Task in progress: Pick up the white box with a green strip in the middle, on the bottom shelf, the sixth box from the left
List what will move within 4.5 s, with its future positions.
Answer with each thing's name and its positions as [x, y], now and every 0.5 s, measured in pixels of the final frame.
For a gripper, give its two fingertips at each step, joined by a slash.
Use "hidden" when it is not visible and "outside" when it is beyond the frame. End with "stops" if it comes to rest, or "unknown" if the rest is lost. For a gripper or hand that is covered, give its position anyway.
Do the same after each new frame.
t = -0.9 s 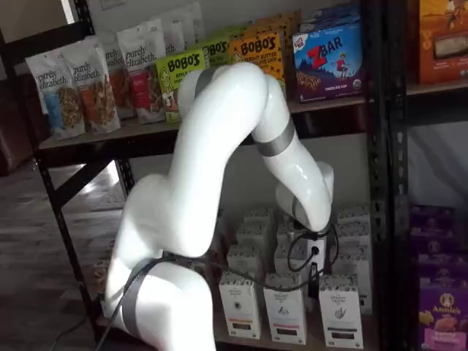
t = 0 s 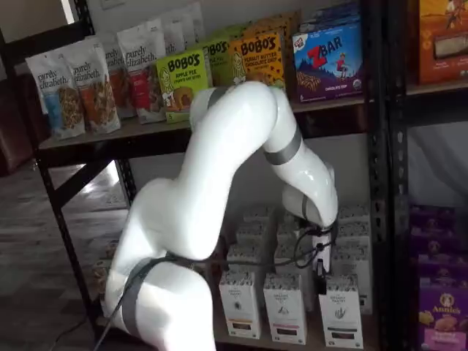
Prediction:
white box with green strip: [341, 312] [341, 312] [341, 312] [341, 312] [341, 312] [341, 312] [341, 312] [338, 313] [334, 315] [319, 317]
gripper: [321, 289]/[323, 265] [325, 293]/[326, 270] [326, 296]/[327, 274] [328, 301]/[329, 278] [329, 303]/[330, 280] [329, 301]/[330, 283] [329, 299]/[330, 285] [329, 299]/[329, 285] [321, 301]/[322, 287] [305, 303]/[306, 288]

